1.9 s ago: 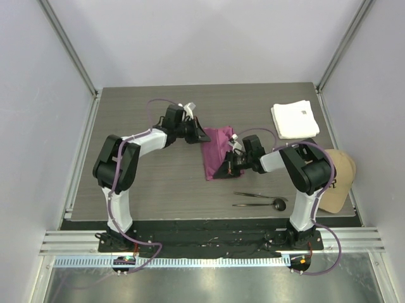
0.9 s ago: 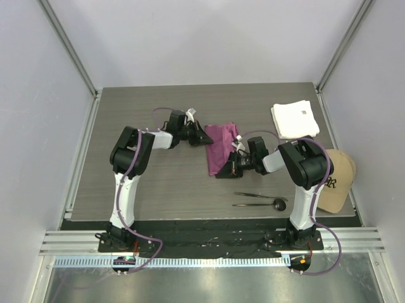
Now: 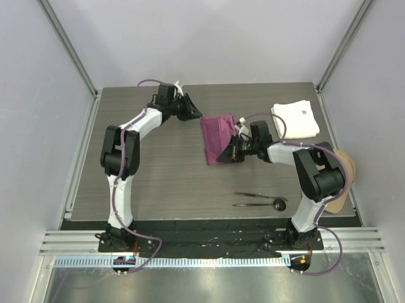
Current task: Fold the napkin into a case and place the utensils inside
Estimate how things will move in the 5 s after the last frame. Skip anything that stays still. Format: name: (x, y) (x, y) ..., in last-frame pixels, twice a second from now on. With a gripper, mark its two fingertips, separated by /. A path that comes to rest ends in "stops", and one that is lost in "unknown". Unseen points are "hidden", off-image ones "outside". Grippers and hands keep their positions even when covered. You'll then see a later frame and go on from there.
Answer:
magenta napkin: (221, 140) (223, 141) (223, 147) (226, 152) (225, 153) (225, 152) (224, 154) (223, 159) (221, 161) (219, 163) (214, 167)
robot's left gripper: (200, 117)/(203, 115) (221, 149)/(223, 149) (218, 156)/(220, 156) (229, 170)/(238, 177) (229, 173)/(237, 182) (230, 174)/(234, 179) (229, 177)/(230, 177) (223, 179)/(224, 180) (221, 179)/(221, 179) (209, 186)/(217, 192) (206, 169)/(208, 169)
robot's right gripper: (218, 159)/(218, 160) (230, 141)/(230, 141) (230, 167)/(231, 167) (260, 146)/(265, 150) (264, 151)/(272, 156) (262, 151)/(269, 157) (251, 157)/(258, 163) (239, 159)/(246, 166) (241, 162)/(251, 166) (232, 147)/(239, 149) (233, 158)/(235, 159)

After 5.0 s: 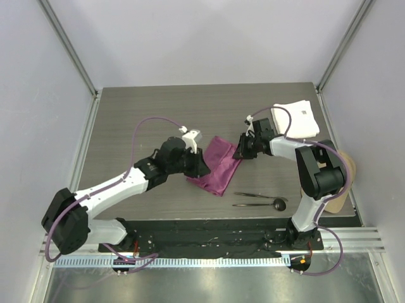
magenta napkin: (216, 166) (201, 176) (194, 182) (195, 178) (198, 170) (200, 164) (201, 163) (202, 162) (203, 166) stops
robot's left gripper: (208, 170)/(210, 170) (209, 160)/(210, 160) (204, 164)/(204, 164) (200, 171)/(200, 171) (212, 161)/(212, 161) (194, 145)/(205, 146) (168, 174)/(178, 166) (169, 172)/(176, 161) (173, 168)/(180, 159) (175, 163)/(182, 156) (144, 167)/(154, 156)
robot's right gripper: (233, 157)/(235, 158) (217, 178)/(218, 179) (221, 155)/(224, 156) (218, 177)/(218, 177) (214, 186)/(214, 186) (205, 177)/(208, 177) (215, 143)/(221, 143) (221, 154)/(224, 154) (224, 159)/(227, 160) (200, 152)/(205, 151) (184, 171)/(194, 164)

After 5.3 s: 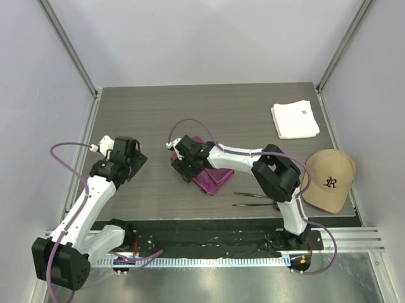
robot's left gripper: (133, 170)/(142, 158) (151, 170)/(161, 159) (161, 164)/(172, 152) (140, 164)/(150, 150) (138, 164)/(147, 150) (140, 166)/(149, 152) (161, 163)/(171, 153) (170, 165)/(181, 154) (176, 162)/(183, 154) (180, 158)/(180, 158) (177, 161)/(177, 161)
robot's right gripper: (186, 179)/(195, 170) (187, 170)/(197, 162) (195, 150)/(207, 145) (178, 164)/(188, 157) (180, 163)/(185, 158) (181, 160)/(181, 160) (187, 165)/(187, 165) (186, 164)/(186, 164) (186, 165)/(186, 165) (186, 167)/(188, 167) (194, 154)/(196, 153)

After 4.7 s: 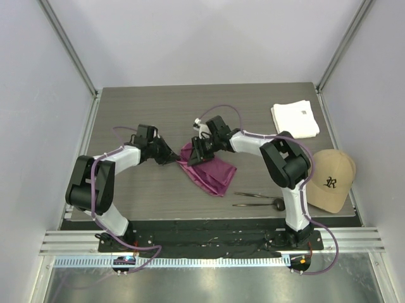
magenta napkin: (208, 169) (206, 170) (202, 173) (197, 175) (195, 173) (193, 171) (191, 169) (190, 168) (189, 167) stops
robot's left gripper: (179, 158)/(179, 158) (177, 161)/(177, 161) (180, 157)/(180, 157) (184, 155)/(184, 155) (184, 151)/(184, 151) (186, 150)/(186, 150) (187, 147)/(187, 147) (186, 146)/(186, 146) (188, 144)/(188, 144) stops
robot's right gripper: (189, 165)/(193, 164) (197, 155)/(197, 155) (194, 163)/(194, 163) (189, 164)/(189, 164) (188, 167)/(189, 167) (197, 166)/(198, 166) (193, 166)/(193, 166) (195, 161)/(195, 161) (193, 165)/(193, 165) (198, 157)/(199, 156) (196, 142)/(202, 140)

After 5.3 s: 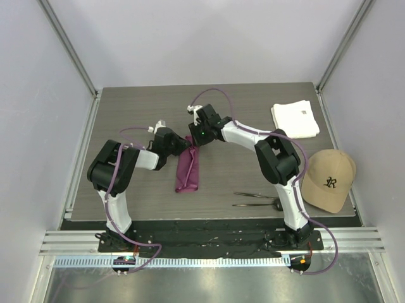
robot's left gripper: (189, 143)/(189, 143) (189, 143)/(189, 143) (190, 143)/(190, 143) (189, 143)/(192, 140) (190, 140)/(195, 134) (194, 142)/(195, 137) (196, 140)/(196, 136) (196, 141)/(197, 137) (197, 142)/(198, 138) stops

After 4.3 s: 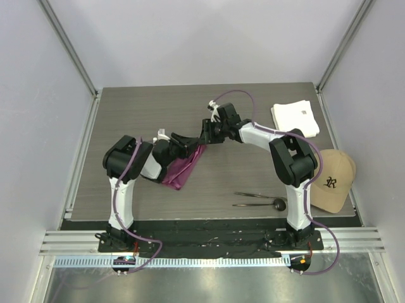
robot's left gripper: (197, 144)/(199, 139) (197, 146)/(199, 139) (197, 145)/(198, 138) (197, 145)/(199, 139) (196, 132)/(196, 131) (196, 146)/(196, 146) (197, 147)/(197, 147) (197, 147)/(197, 147) (193, 148)/(195, 147) (189, 149)/(191, 148) (190, 150)/(191, 150)

